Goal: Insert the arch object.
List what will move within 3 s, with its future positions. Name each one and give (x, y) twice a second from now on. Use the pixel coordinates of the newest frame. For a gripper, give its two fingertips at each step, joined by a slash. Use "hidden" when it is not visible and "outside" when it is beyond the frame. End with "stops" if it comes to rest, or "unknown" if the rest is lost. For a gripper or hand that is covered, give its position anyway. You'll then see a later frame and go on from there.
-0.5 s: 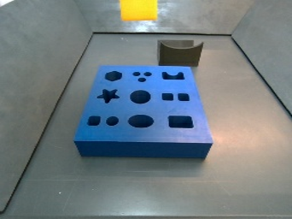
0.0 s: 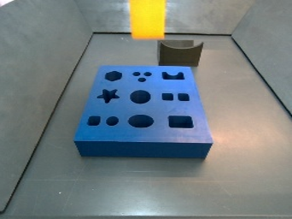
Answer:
yellow arch block: (148, 16) (160, 28) (172, 41) (180, 48) (181, 51) (178, 54) (177, 61)
robot gripper: outside outside (158, 36)/(188, 37) (166, 43)/(194, 44) (168, 47)/(195, 48) (165, 49)/(193, 50) (164, 57)/(191, 58)

